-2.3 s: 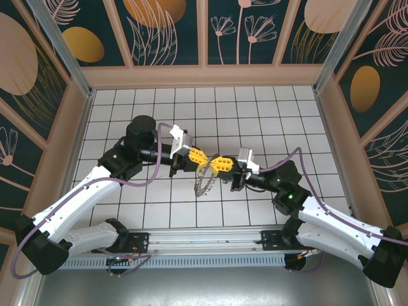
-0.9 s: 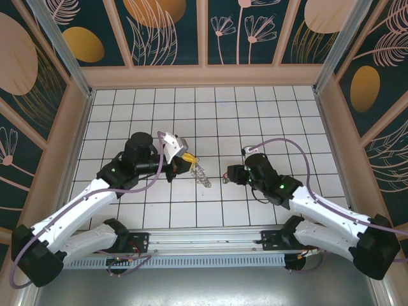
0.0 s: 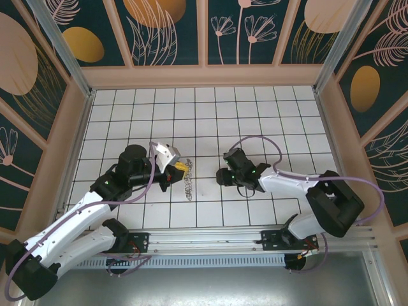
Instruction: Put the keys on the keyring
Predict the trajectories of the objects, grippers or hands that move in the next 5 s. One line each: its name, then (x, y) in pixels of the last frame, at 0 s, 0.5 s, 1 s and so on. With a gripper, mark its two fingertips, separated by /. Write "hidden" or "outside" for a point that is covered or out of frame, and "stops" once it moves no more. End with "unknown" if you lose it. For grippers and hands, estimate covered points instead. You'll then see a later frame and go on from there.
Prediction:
key with red tag: hidden hidden hidden hidden hidden (216, 170) (209, 175) (203, 174) (201, 173) (199, 174) (198, 175)
robot's right gripper: (219, 177)/(226, 177) (219, 177)/(225, 176) (220, 178)/(226, 177) (222, 179)/(226, 178) (223, 178)/(224, 178) (224, 175)/(224, 175) (209, 172)/(209, 172) (204, 175)/(204, 175) (201, 170)/(201, 170) stops

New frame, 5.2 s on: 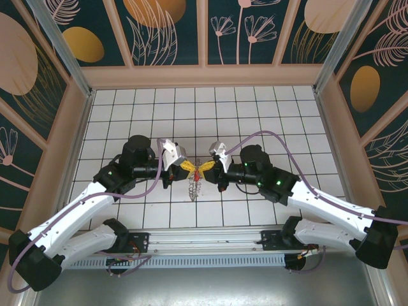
key with red tag: (197, 175) (197, 174) (199, 172) (199, 171) (199, 170) (198, 166) (198, 165) (203, 158) (219, 180) (222, 188) (219, 187)
robot's right gripper: (200, 170)/(200, 170) (201, 168)/(201, 168) (202, 167)/(202, 167) (201, 168)/(201, 167) (198, 168)/(198, 168) (199, 165)/(199, 165) (199, 164)/(199, 164) (204, 161)/(204, 161) (221, 173)/(221, 173) (230, 193)/(230, 193) (225, 189)/(226, 189)

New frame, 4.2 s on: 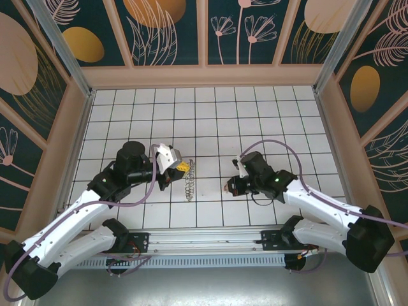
key with red tag: (226, 188) (220, 188) (218, 187) (219, 187) (219, 187) (219, 188) (221, 189) (218, 191) stops
robot's right gripper: (229, 186)/(229, 186) (228, 192)/(228, 192) (224, 187)/(226, 187) (222, 185)/(227, 185) (223, 187)/(228, 186) (225, 187)/(226, 187) (226, 187)/(226, 187) (222, 196)/(222, 196) (222, 189)/(228, 188) (217, 194)/(225, 192) (216, 197)/(227, 194)

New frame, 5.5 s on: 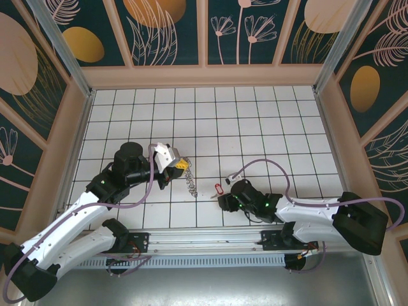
large metal keyring with clips: (189, 177) (190, 177) (190, 177) (191, 179) (193, 181) (197, 183) (200, 186) (200, 189) (201, 188) stops
key with red tag: (217, 191) (217, 191) (217, 191) (213, 189) (208, 186) (211, 183) (211, 181) (207, 182) stops
robot's left gripper: (187, 165)/(188, 165) (188, 165)/(188, 166) (187, 165)/(188, 166) (187, 165)/(187, 165) (189, 167)/(189, 168) (196, 170)/(196, 171) (200, 174)/(200, 175) stops
robot's right gripper: (220, 198)/(229, 195) (219, 198)/(226, 195) (223, 197)/(225, 196) (220, 193)/(220, 193) (215, 189)/(215, 189) (213, 179)/(213, 179) (216, 179)/(216, 178) (209, 181)/(209, 181) (210, 182)/(210, 182) stops

